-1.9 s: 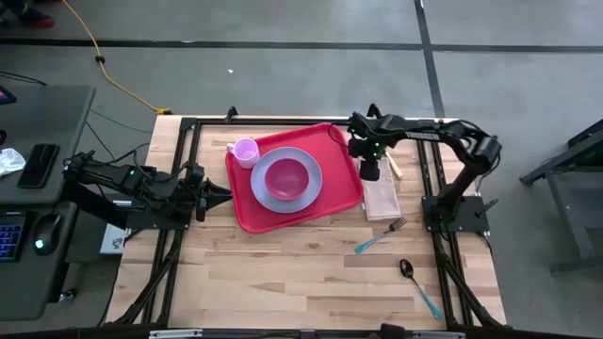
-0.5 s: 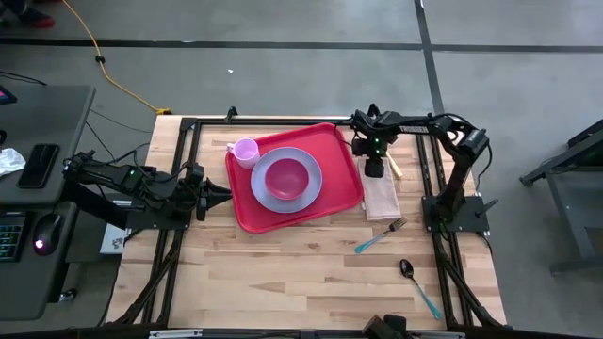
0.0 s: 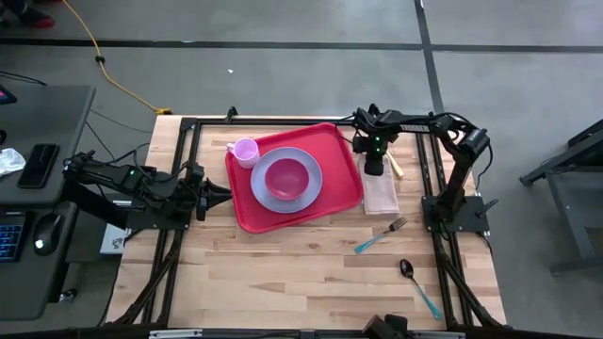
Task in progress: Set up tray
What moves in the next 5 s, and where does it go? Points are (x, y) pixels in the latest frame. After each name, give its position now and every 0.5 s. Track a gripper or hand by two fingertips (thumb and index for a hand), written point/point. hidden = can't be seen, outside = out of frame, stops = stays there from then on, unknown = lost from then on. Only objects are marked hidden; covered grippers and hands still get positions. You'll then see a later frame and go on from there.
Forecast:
white folded napkin: (379, 184) (380, 186) (381, 187) (382, 188) (383, 188) (373, 187) (359, 192) (352, 194) (348, 191) (344, 186) (340, 179)
robot's right gripper: (369, 167)/(370, 166) (372, 165)/(372, 165) (369, 168)/(369, 168) (376, 172)/(376, 172) (385, 173)/(385, 173) (375, 171)/(375, 171) (359, 175)/(359, 175) (343, 169)/(343, 169) (335, 167)/(335, 167) (329, 160)/(329, 160) (324, 154)/(324, 154)

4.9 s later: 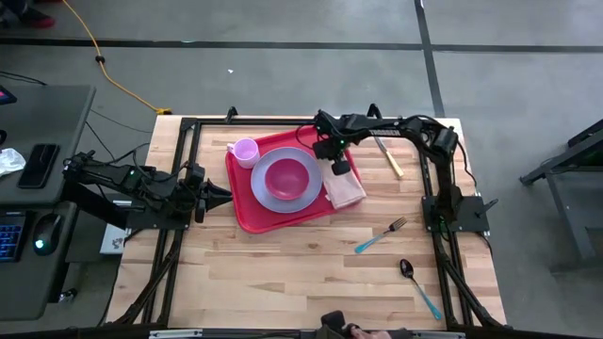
white folded napkin: (341, 180) (335, 173) stops
human hand: (354, 336)/(352, 328) (355, 332)/(352, 323) (352, 331)/(351, 321) (350, 329)/(351, 319) (347, 328)/(350, 316) (346, 329)/(350, 313) outside outside outside outside outside
robot's left gripper: (232, 193)/(232, 198) (232, 193)/(232, 198) (232, 193)/(232, 198) (232, 193)/(232, 198) (232, 193)/(232, 198) (232, 193)/(232, 198) (232, 193)/(232, 199) (231, 197)/(232, 202) (230, 206)/(229, 212) (227, 218)/(225, 223) (226, 218)/(224, 223)
robot's right gripper: (325, 157)/(325, 157) (324, 151)/(324, 151) (320, 150)/(320, 150) (320, 149)/(320, 149) (321, 149)/(320, 145) (321, 144)/(319, 135) (335, 144)/(336, 134) (359, 166)/(362, 158) (369, 194)/(373, 186) (385, 229)/(392, 222) (392, 225)/(400, 221)

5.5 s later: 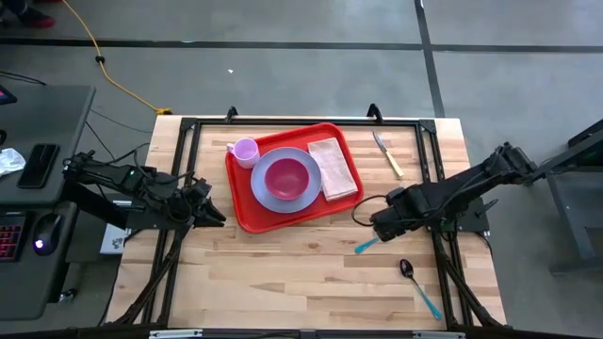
robot's right gripper: (401, 227)/(410, 223) (403, 227)/(411, 224) (400, 220)/(408, 218) (399, 219)/(408, 220) (396, 223)/(405, 224) (401, 222)/(410, 223) (399, 220)/(408, 222) (397, 223)/(406, 224) (391, 222)/(400, 223) (388, 219)/(397, 220) (385, 215)/(393, 216)

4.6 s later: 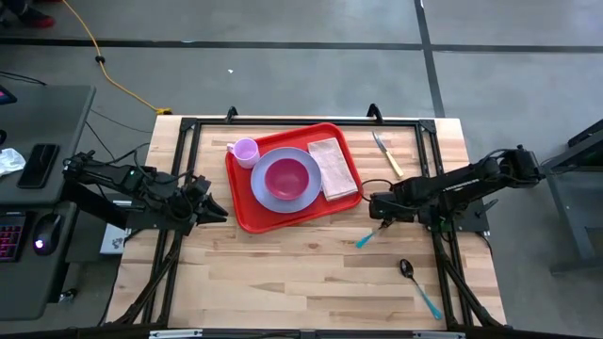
fork with teal handle: (379, 230) (381, 234) (383, 237) (383, 237) (383, 237) (383, 237) (385, 237) (384, 234) (381, 229) (375, 220) (361, 195)
robot's right gripper: (388, 219)/(396, 220) (384, 214)/(392, 215) (378, 215)/(386, 216) (377, 224)/(385, 224) (376, 230)/(384, 231) (378, 229)/(385, 229) (383, 228)/(384, 228) (386, 226)/(386, 226) (385, 222)/(385, 222) (372, 209)/(372, 209) (360, 172)/(360, 172)

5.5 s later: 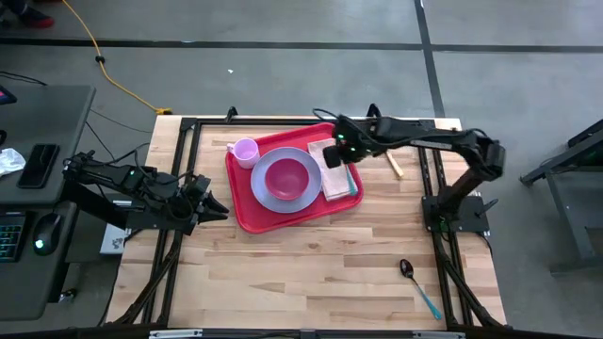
fork with teal handle: (347, 169) (342, 167) (338, 165) stops
robot's right gripper: (341, 159)/(341, 159) (325, 150)/(325, 150) (327, 157)/(327, 157) (330, 158)/(330, 158) (329, 165)/(329, 165) (329, 162)/(329, 162) (330, 163)/(330, 163) (328, 163)/(331, 162) (328, 163)/(331, 162) (327, 164)/(331, 163) (330, 159)/(334, 158)

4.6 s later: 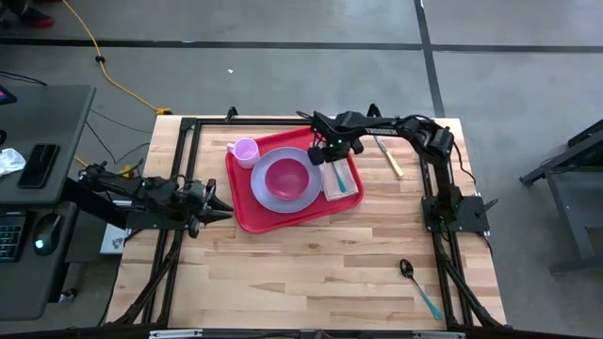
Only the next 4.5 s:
robot's right gripper: (327, 162)/(331, 161) (332, 160)/(336, 159) (353, 183)/(357, 181) (378, 221)/(383, 218) (401, 257)/(406, 254) (410, 290)/(415, 288) stops

